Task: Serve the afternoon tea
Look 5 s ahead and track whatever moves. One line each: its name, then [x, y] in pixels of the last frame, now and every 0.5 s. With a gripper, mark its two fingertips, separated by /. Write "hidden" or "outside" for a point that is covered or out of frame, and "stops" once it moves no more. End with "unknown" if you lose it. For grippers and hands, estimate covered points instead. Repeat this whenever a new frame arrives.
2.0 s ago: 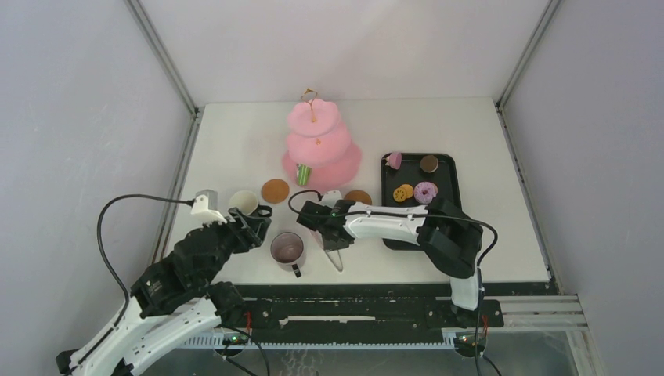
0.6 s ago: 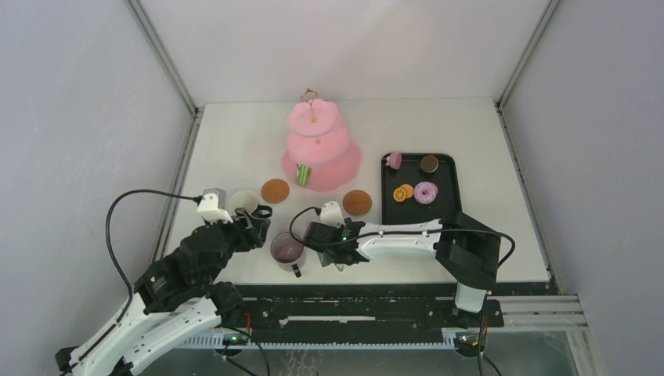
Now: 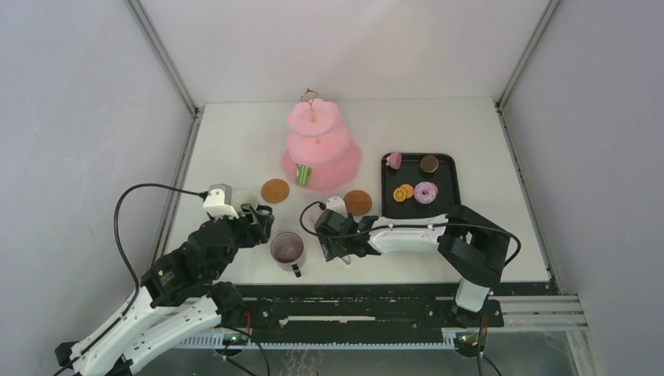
pink-tipped metal tongs: [331, 240] [330, 240] [336, 242] [356, 234] [390, 228] [418, 235] [421, 224] [420, 219] [420, 215] stops
robot's left gripper: [253, 218]/[272, 216] [250, 217]/[270, 215] [248, 217]/[267, 215] [247, 217]/[266, 215] [253, 216]/[272, 216] [257, 217]/[276, 218] [259, 214]/[278, 216] [260, 214]/[279, 215] stops
robot's right gripper: [328, 252]/[346, 244] [331, 248]/[340, 243] [338, 252]/[347, 248] [349, 236]/[359, 234] [390, 230]/[400, 232] [415, 239]/[424, 244] [416, 227]/[424, 233] [413, 223]/[421, 229] [413, 220]/[421, 226] stops

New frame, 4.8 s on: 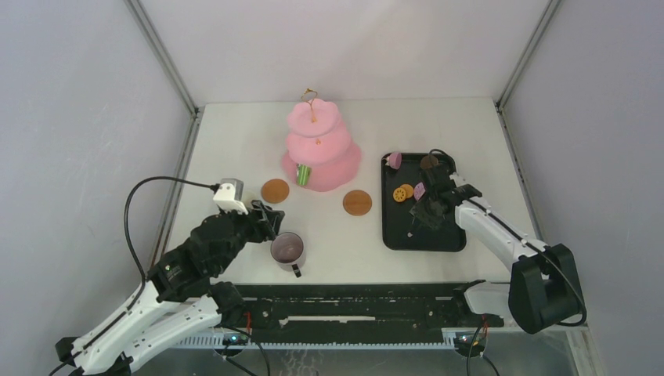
pink-tipped metal tongs: [421, 211] [421, 210] [421, 209] [421, 208] [412, 209] [377, 205] [344, 196] [335, 195] stops
purple frosted donut: [425, 192] [426, 191] [426, 190] [425, 189] [416, 186] [378, 181] [342, 174] [334, 173] stops
robot's right gripper: [415, 216]/[423, 222] [415, 215]/[423, 222] [415, 217]/[420, 222] [415, 215]/[420, 219] [412, 217]/[418, 221] [374, 206]/[380, 209] [341, 202]/[347, 204] [333, 203]/[340, 205] [329, 197]/[335, 199] stops

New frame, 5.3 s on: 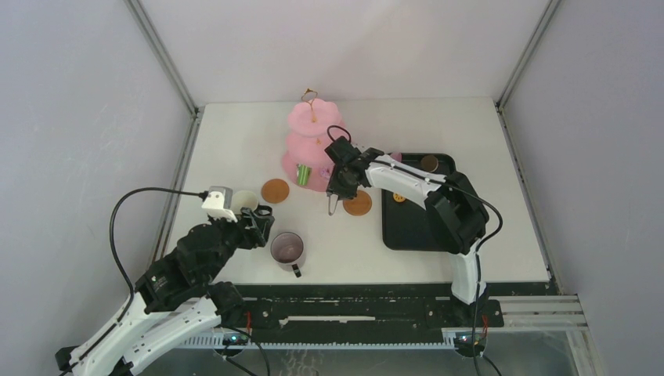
pink-tipped metal tongs: [333, 190] [339, 189] [364, 198] [388, 185] [387, 175] [388, 175] [390, 176] [392, 178] [382, 178] [361, 175] [340, 172]
pink cupcake: [393, 160] [393, 160] hidden [393, 160] hidden hidden hidden hidden hidden hidden [332, 144]
robot's left gripper: [252, 215]/[272, 217] [252, 215]/[272, 217] [258, 214]/[276, 215] [266, 211]/[285, 212] [269, 209]/[288, 210] [271, 207]/[290, 208] [272, 205]/[291, 206] [272, 205]/[290, 206] [270, 204]/[289, 205] [266, 205]/[285, 205] [263, 206]/[282, 206]
robot's right gripper: [331, 194]/[339, 197] [336, 194]/[344, 197] [361, 202]/[370, 204] [386, 191]/[394, 194] [385, 184]/[394, 187] [387, 185]/[396, 187] [389, 184]/[398, 186] [390, 186]/[396, 187] [391, 186]/[397, 188] [376, 187]/[382, 188] [339, 178]/[345, 178]

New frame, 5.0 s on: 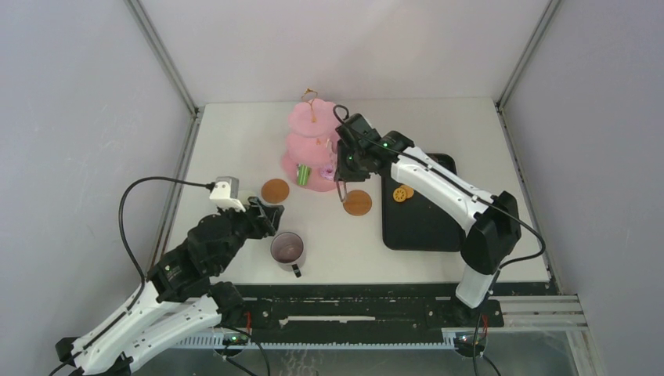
pink-tipped metal tongs: [338, 171] [323, 174] [312, 170] [310, 169] [309, 168] [310, 168] [310, 167] [312, 169] [316, 167] [346, 176] [393, 179]
pink cupcake: [332, 144] [315, 150] [305, 148] [304, 146] stops
robot's right gripper: [338, 179]/[344, 179] [320, 182]/[326, 181] [311, 181]/[317, 180] [308, 177]/[314, 177] [308, 178]/[314, 178] [308, 177]/[316, 177] [309, 176]/[317, 176] [311, 179]/[319, 179] [313, 176]/[321, 176] [342, 184]/[350, 184] [402, 187]/[409, 190]

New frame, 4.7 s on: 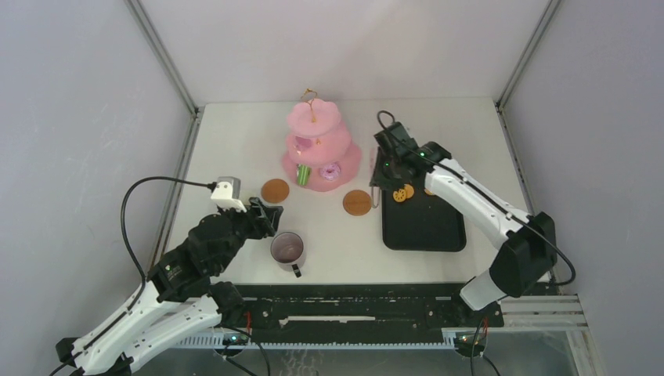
pink-tipped metal tongs: [376, 177] [408, 181] [423, 183] [426, 182] [426, 177] [422, 173] [411, 170] [388, 167] [349, 157] [342, 158] [341, 157]
brown chocolate cake: hidden [428, 164] [428, 164] [428, 164] [431, 161] [426, 155] [414, 149] [386, 143] [342, 132] [336, 135] [334, 136]
robot's left gripper: [262, 206]/[280, 207] [260, 204]/[277, 203] [259, 202]/[278, 201] [262, 198]/[280, 196] [267, 196]/[284, 194] [267, 194]/[284, 191] [265, 192]/[282, 190] [262, 196]/[277, 193] stops
robot's right gripper: [373, 184]/[380, 186] [413, 188]/[420, 192] [419, 190]/[425, 194] [423, 190]/[430, 194] [422, 187]/[429, 192] [422, 181]/[428, 185] [421, 179]/[427, 182] [385, 175]/[391, 176] [348, 168]/[355, 168] [339, 167]/[346, 167] [337, 168]/[345, 168]

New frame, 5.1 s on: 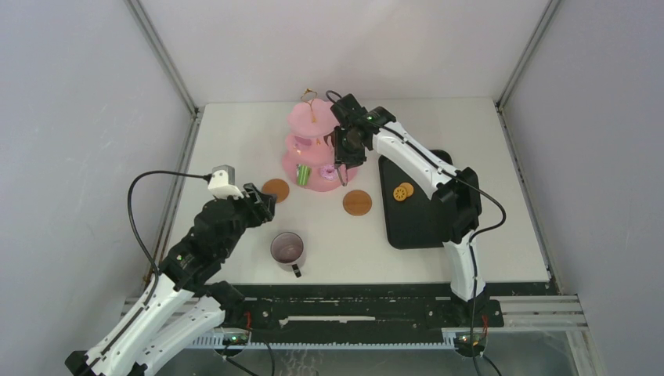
pink-tipped metal tongs: [340, 157] [340, 157] [342, 161] [350, 169] [385, 209] [398, 227] [398, 224] [398, 220] [398, 217] stops
robot's right gripper: [337, 168]/[345, 168] [336, 168]/[346, 168] [336, 171]/[345, 171] [346, 178]/[355, 178] [380, 215]/[390, 216] [395, 234]/[404, 237] [396, 230]/[404, 233] [394, 224]/[402, 229] [394, 221]/[402, 225] [392, 220]/[398, 223] [393, 218]/[398, 220]

